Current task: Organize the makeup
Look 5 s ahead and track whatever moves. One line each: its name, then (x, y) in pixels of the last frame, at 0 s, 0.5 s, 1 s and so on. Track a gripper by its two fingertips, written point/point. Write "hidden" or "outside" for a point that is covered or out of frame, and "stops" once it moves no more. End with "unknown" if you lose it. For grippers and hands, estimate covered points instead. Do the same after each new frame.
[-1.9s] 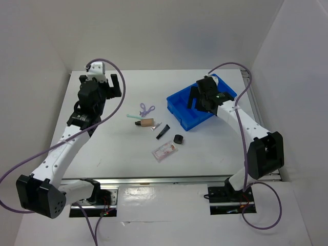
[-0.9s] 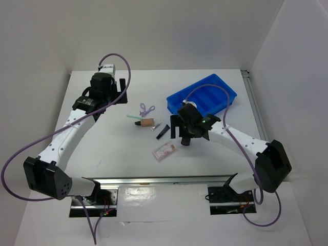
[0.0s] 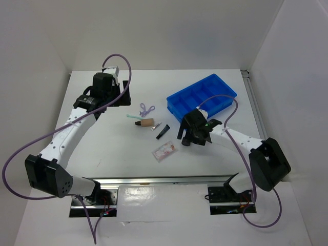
small black jar: (186, 141) (186, 140) (187, 136) hidden hidden (216, 90) hidden (216, 92) stops
robot's left gripper: (112, 99)/(130, 99) (113, 99)/(130, 99) (112, 100)/(130, 99) (117, 100)/(134, 101) (123, 101)/(140, 103) (125, 103)/(141, 105) (113, 99)/(131, 98) (88, 94)/(107, 85) stops
robot's right gripper: (180, 138)/(194, 142) (181, 140)/(191, 142) (184, 135)/(192, 137) (207, 93)/(214, 97) (214, 84)/(220, 89) (213, 84)/(224, 91) (176, 76)/(188, 77) (147, 121)/(157, 112) (141, 126)/(149, 114) (143, 127)/(149, 119) (143, 127)/(146, 122)

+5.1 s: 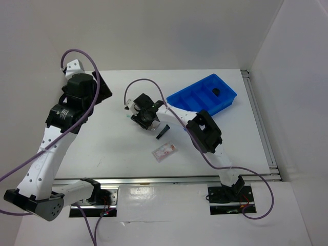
beige foundation bottle with black cap: (144, 122) hidden (214, 87) (219, 94) hidden (221, 97) stops
robot's left gripper: (87, 96)/(106, 87) (86, 95)/(105, 87) (110, 100)/(128, 97) (113, 102)/(130, 100) (113, 102)/(131, 100) (102, 100)/(121, 95) (101, 98)/(120, 93) (103, 98)/(122, 93) stops
robot's right gripper: (143, 127)/(146, 123) (149, 106)/(153, 101) (209, 82)/(215, 82) (217, 90)/(227, 91) (202, 77)/(215, 78) (165, 120)/(175, 120) (158, 133)/(167, 133) (158, 131)/(163, 131) (158, 127)/(160, 127) (181, 95)/(183, 94) (186, 97)/(187, 97)

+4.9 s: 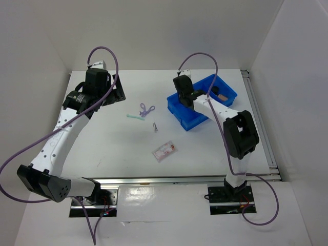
small silver tube: (155, 127) (155, 127) (155, 127) (155, 127) hidden hidden (181, 109) stops
clear pink eyelash case: (165, 151) (165, 151) (165, 151) (165, 151) (165, 151) (165, 151) (165, 151) (165, 151) (165, 151) (165, 151) (153, 143)
robot's right gripper: (186, 97)/(187, 97) (181, 101)/(189, 99) (156, 110)/(167, 106) (150, 130)/(160, 125) (154, 127)/(154, 126) (168, 102)/(169, 102) (182, 100)/(185, 99) (175, 106)/(189, 104) (166, 147)/(182, 151) (157, 150)/(172, 158) (146, 142)/(161, 147)

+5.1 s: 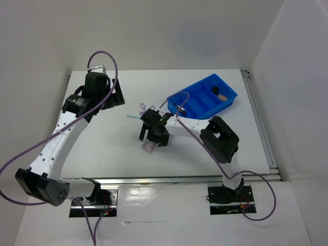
clear pink eyelash case: (152, 142) (154, 133) (162, 121) (173, 107) hidden hidden (195, 102) (194, 105) hidden (194, 105) (194, 105)
robot's left gripper: (104, 103)/(122, 98) (103, 103)/(122, 99) (103, 103)/(121, 99) (98, 97)/(116, 92) (104, 94)/(123, 89) (116, 98)/(133, 94) (122, 108)/(139, 104) (119, 100)/(136, 96) (105, 98)/(123, 91) (108, 100)/(126, 93) (108, 100)/(126, 94)
robot's right gripper: (143, 141)/(158, 145) (144, 140)/(158, 140) (150, 138)/(161, 136) (185, 92)/(198, 91) (196, 86)/(209, 86) (195, 94)/(206, 92) (192, 98)/(206, 94) (184, 81)/(190, 79) (137, 103)/(150, 101) (137, 109)/(149, 108) (139, 108)/(146, 107)

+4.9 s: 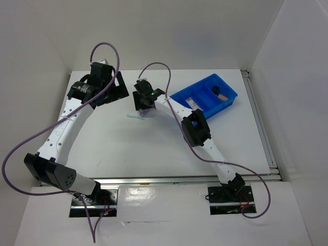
purple eyelash curler: (146, 110) (146, 110) (180, 94) (207, 83) (209, 93) (207, 97) (206, 99) stops
robot's right gripper: (137, 109)/(146, 107) (142, 108)/(145, 107) (144, 82)/(147, 81) (213, 81)/(216, 83) (210, 90)/(213, 92) (204, 90)/(210, 96) (204, 89)/(208, 93) (198, 90)/(204, 92) (199, 89)/(207, 91) (200, 92)/(205, 94) (201, 94)/(205, 96)

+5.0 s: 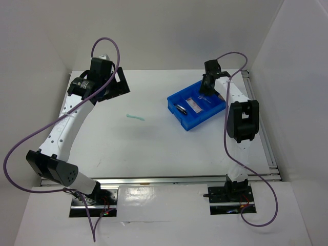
purple eyelash curler: (204, 98) (206, 100) (211, 99) (206, 99) (206, 99) (206, 99) (206, 99) (206, 100) (211, 100) (210, 99) (206, 96)
robot's right gripper: (201, 94)/(205, 95) (202, 95)/(202, 95) (209, 93)/(209, 93) (201, 87)/(208, 92) (195, 83)/(202, 85) (203, 88)/(209, 91) (203, 94)/(205, 95) (204, 95)/(204, 95) (210, 94)/(210, 94) (208, 92)/(208, 92) (199, 82)/(202, 83)

